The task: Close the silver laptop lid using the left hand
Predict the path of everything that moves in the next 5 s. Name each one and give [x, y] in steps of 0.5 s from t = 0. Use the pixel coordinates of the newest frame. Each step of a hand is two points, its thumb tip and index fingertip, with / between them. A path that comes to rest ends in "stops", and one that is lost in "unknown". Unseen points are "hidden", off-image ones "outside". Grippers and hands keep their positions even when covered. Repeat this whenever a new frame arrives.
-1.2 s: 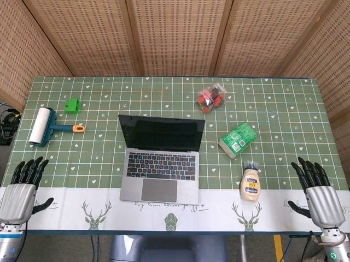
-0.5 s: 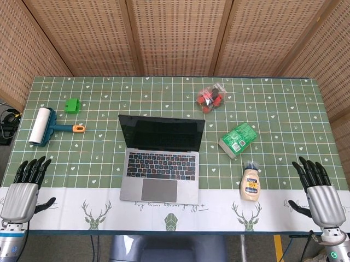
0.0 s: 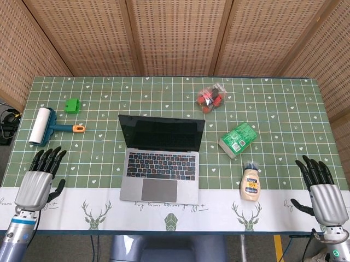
silver laptop: [161, 159] [161, 159] [161, 159] [161, 159] [161, 161] [161, 165] [160, 171] [160, 175] stops
left robot hand: [63, 180]/[66, 151] [100, 147]/[113, 125] [133, 134]/[150, 109] [151, 128]/[166, 108] [158, 128]/[168, 117] [162, 131]/[167, 128] [161, 149]/[165, 149] [158, 170]/[162, 172] [156, 186]/[160, 187] [156, 191]/[160, 193] [156, 185]/[162, 183]
right robot hand: [291, 200]/[296, 160] [297, 195]/[305, 156] [303, 192]/[314, 153] [307, 191]/[319, 152] [308, 191]/[320, 151] [308, 191]/[320, 152] [307, 192]/[318, 152] stops

